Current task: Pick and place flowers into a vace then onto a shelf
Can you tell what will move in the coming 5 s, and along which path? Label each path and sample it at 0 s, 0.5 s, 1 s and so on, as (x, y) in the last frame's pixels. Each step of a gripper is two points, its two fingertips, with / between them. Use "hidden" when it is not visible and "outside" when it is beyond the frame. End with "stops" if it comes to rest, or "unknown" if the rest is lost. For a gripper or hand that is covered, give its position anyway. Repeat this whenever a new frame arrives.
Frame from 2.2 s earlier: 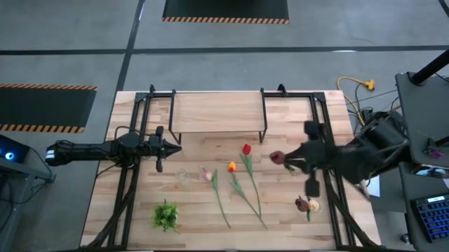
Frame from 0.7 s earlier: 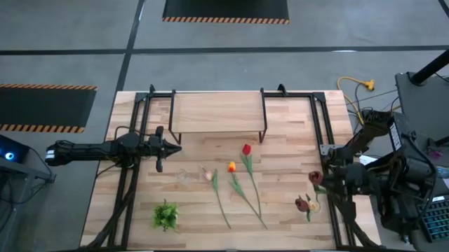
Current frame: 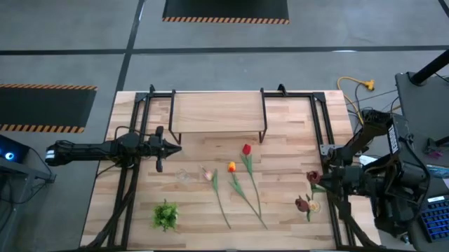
dark purple tulip: (314, 181) (311, 186) (310, 188) stops
robot's right gripper: (310, 179)/(310, 179) (309, 187)/(309, 187) (307, 187)/(307, 187) (314, 196)/(316, 188) (322, 191)/(322, 181) (302, 159)/(305, 149) (274, 149)/(280, 142) (249, 162)/(254, 155) (245, 174)/(250, 167) (249, 177)/(254, 171) (253, 180)/(260, 172)

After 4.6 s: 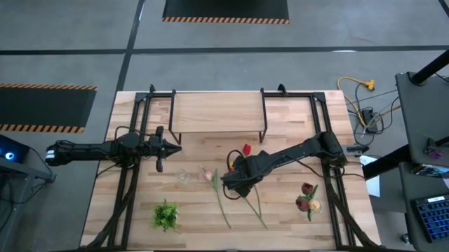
red tulip: (250, 171) (250, 171) (250, 171) (246, 167) (236, 163) (216, 164) (195, 165) (185, 161) (178, 160) (178, 163) (188, 167)
robot's right gripper: (251, 177)/(256, 171) (253, 181)/(261, 172) (252, 182)/(258, 175) (255, 179)/(255, 178) (244, 164)/(244, 164) (202, 170)/(202, 170) (186, 173)/(186, 173) (180, 165)/(180, 165) (177, 167)/(177, 167) (176, 170)/(177, 168) (184, 174)/(184, 161)

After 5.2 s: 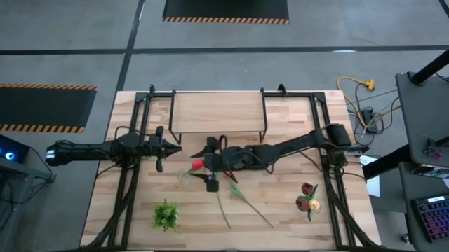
yellow-orange tulip: (241, 194) (241, 194) (241, 194) (241, 194) (241, 194) (240, 193) (238, 189) (240, 182) (230, 177) (217, 180) (198, 189)
robot's right gripper: (190, 174)/(190, 158) (198, 170)/(198, 152) (225, 181)/(225, 166) (235, 202)/(235, 188) (237, 209)/(238, 197) (237, 195)/(241, 185) (240, 192)/(241, 189) (242, 188)/(242, 188) (236, 180)/(236, 180) (223, 188)/(223, 188) (198, 196)/(198, 196)

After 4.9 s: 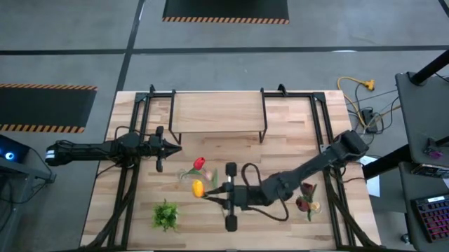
red tulip: (194, 168) (194, 168) (194, 168) (191, 158) (192, 159) (194, 159) (198, 157) (204, 153) stops
yellow-orange tulip: (201, 191) (182, 180) (161, 174) (158, 157) (158, 161) (164, 165) (173, 172) (174, 182) (170, 187) (166, 188) (166, 188)
robot's right gripper: (201, 196)/(201, 195) (183, 189)/(183, 188) (161, 179)/(161, 179) (160, 168)/(160, 167) (162, 170)/(162, 170) (166, 173)/(166, 173) (174, 182)/(173, 169) (182, 177)/(180, 159) (178, 180)/(177, 164) (172, 176)/(171, 153) (186, 179)/(188, 157)

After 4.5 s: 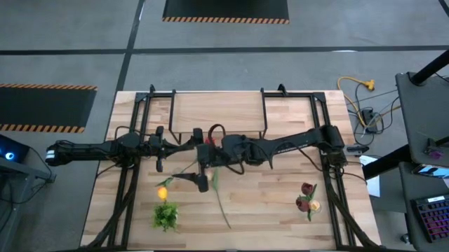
dark purple tulip: (309, 191) (309, 191) (309, 191) (308, 192) (305, 195) (304, 195) (305, 196) (309, 196) (319, 194) (315, 195) (307, 194)
pale pink tulip: (215, 188) (215, 188) (215, 188) (215, 188) (215, 188) (216, 188) (216, 188) (214, 188) (198, 188) (168, 185) (164, 173)
robot's right gripper: (172, 176)/(171, 153) (186, 179)/(188, 157) (217, 190)/(225, 172) (221, 196)/(230, 180) (212, 205)/(220, 189) (213, 197)/(221, 184) (218, 194)/(222, 186) (227, 192)/(227, 192) (208, 187)/(208, 187) (175, 186)/(175, 186) (169, 172)/(169, 172)

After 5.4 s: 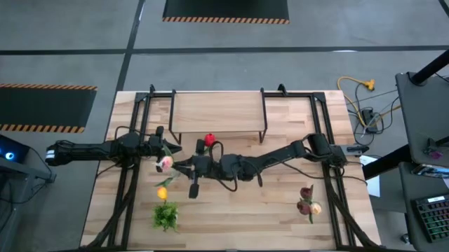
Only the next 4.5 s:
pale pink tulip: (167, 161) (168, 165) (170, 164) (172, 171) (172, 177) (176, 178) (179, 178) stops
robot's right gripper: (170, 166)/(170, 166) (172, 167)/(172, 167) (174, 168)/(174, 168) (173, 171)/(174, 165) (175, 176)/(176, 164) (184, 176)/(185, 163) (179, 180)/(180, 166) (200, 179)/(202, 166) (218, 191)/(221, 178) (211, 175)/(216, 164)

